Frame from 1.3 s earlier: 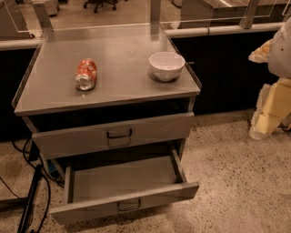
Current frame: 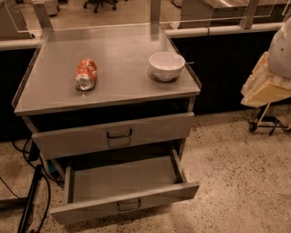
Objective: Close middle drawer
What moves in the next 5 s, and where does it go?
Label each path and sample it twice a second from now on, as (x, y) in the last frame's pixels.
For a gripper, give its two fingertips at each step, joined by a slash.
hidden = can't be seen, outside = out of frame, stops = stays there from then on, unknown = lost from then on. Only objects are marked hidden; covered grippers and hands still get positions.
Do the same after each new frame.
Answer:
robot gripper with yellow fingers: (242, 92)/(244, 103) (243, 98)/(243, 105) (241, 118)/(241, 125) (231, 137)/(231, 143) (221, 155)/(221, 162) (216, 166)/(216, 172) (208, 172)/(208, 178) (203, 178)/(203, 183) (199, 187)/(199, 192) (195, 193)/(195, 198) (191, 192)/(190, 197)

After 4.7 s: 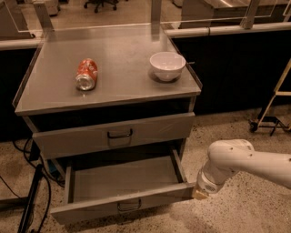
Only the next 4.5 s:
gray drawer with black handle: (125, 185) (125, 185) (125, 185) (124, 182) (123, 177) (123, 174) (122, 172) (122, 172) (122, 171) (120, 162)
robot gripper with yellow fingers: (193, 192)/(193, 197) (189, 192)/(189, 197) (186, 197)/(186, 202) (181, 191)/(181, 196) (177, 183)/(177, 188) (174, 178)/(174, 183) (173, 176)/(173, 181) (173, 174)/(173, 183) (172, 170)/(172, 190) (174, 157)/(171, 198)

